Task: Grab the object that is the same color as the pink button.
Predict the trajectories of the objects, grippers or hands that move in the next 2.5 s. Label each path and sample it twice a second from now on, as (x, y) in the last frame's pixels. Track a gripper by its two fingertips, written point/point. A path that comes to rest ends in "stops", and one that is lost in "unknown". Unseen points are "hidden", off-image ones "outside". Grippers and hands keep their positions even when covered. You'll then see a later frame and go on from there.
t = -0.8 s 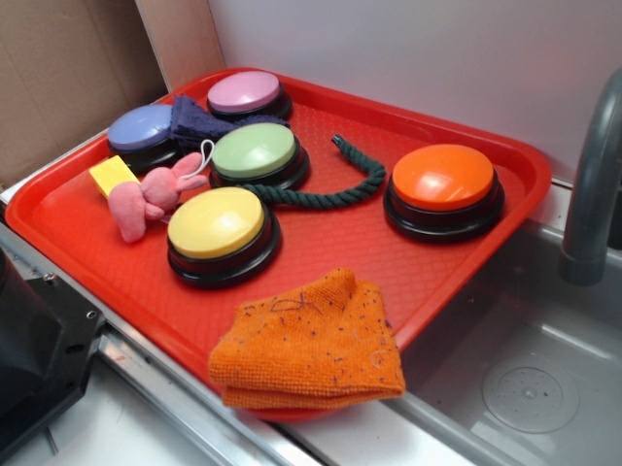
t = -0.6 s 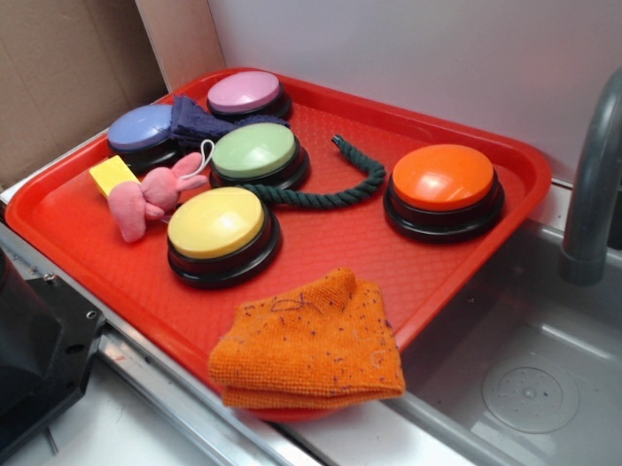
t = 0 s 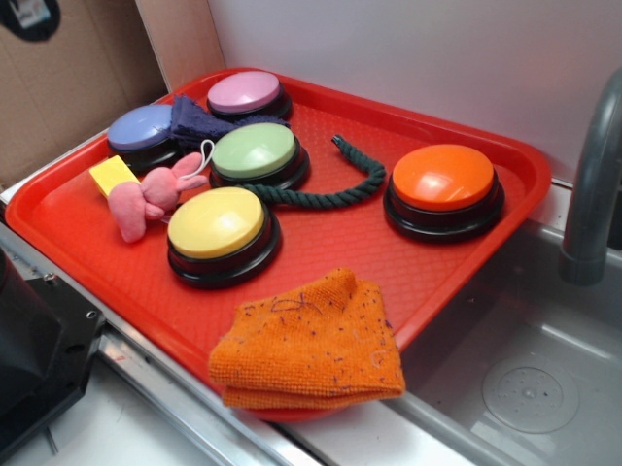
pink plush bunny: (153, 194) (153, 194) (153, 194) (153, 194) (150, 194) (133, 181)
robot's right gripper: (18, 10)/(54, 35) (76, 61)/(92, 97) (135, 120)/(132, 156) (182, 172)/(166, 207) (184, 190)/(169, 222) (160, 174)/(153, 197)

